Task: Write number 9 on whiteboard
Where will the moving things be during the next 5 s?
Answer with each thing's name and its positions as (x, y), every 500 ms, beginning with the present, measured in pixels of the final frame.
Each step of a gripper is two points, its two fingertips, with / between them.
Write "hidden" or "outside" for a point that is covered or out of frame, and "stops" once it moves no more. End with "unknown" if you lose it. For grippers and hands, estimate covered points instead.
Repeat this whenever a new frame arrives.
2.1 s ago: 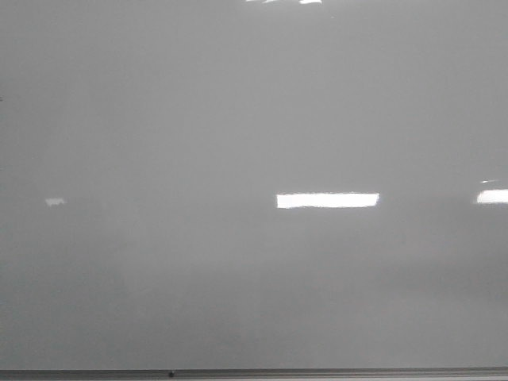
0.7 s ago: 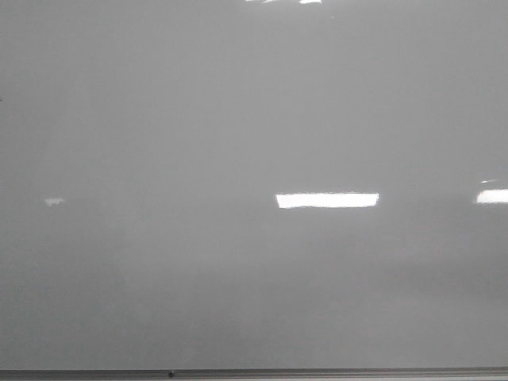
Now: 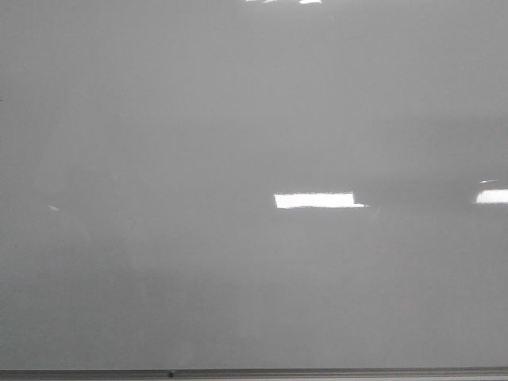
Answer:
black whiteboard marker with taped red piece: hidden hidden hidden hidden hidden hidden hidden hidden (161, 88) (218, 85) (220, 85)
left gripper: outside outside outside outside outside outside outside outside (126, 165)/(133, 147) (168, 184)/(179, 160) (171, 182)/(182, 159)

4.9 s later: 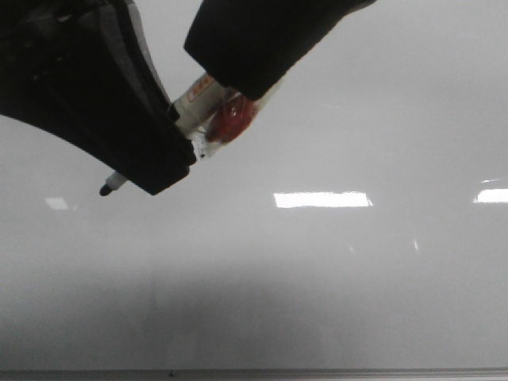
black whiteboard marker with taped red piece: (220, 84) (269, 70) (325, 48) (273, 52) (238, 93) (273, 69) (266, 161) (151, 91) (96, 60) hidden hidden
left gripper: (171, 182)/(182, 159) (147, 153)/(159, 130) (110, 108)/(123, 85) outside outside outside outside (8, 49)/(14, 22) (76, 125)/(85, 100) outside outside
right gripper: (225, 78)/(214, 64) (292, 63)/(278, 48) (349, 38)/(338, 25) (279, 49)/(273, 35) (244, 89)/(238, 75) (278, 66)/(272, 51) (272, 159)/(264, 144) (167, 90)/(151, 71) (120, 58)/(99, 41) (247, 42)/(230, 27) (374, 26)/(362, 13)

